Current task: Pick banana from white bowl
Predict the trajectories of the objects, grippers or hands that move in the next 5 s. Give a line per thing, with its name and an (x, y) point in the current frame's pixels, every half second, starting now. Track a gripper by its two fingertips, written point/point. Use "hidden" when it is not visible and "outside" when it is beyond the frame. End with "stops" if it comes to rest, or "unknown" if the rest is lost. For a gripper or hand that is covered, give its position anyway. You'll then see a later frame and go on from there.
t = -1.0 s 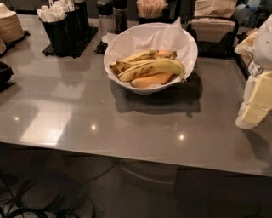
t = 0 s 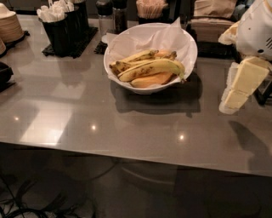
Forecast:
robot gripper with yellow fingers: (226, 110)/(221, 40) (204, 94)/(200, 32) (177, 74)/(169, 19) (174, 74)/(168, 21) (165, 81)/(159, 37) (162, 80)/(158, 42) (159, 76)/(156, 49) (160, 78)/(157, 47) (158, 78)/(155, 51) (156, 81)/(153, 56) (154, 82)/(151, 58)

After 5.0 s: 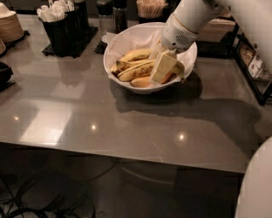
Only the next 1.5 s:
spotted yellow banana: (153, 69) (153, 69) (161, 64) (171, 55)
robot gripper with yellow fingers: (154, 82)/(151, 58) (153, 78)/(153, 60) (159, 71)/(160, 54) (168, 63)/(170, 45)

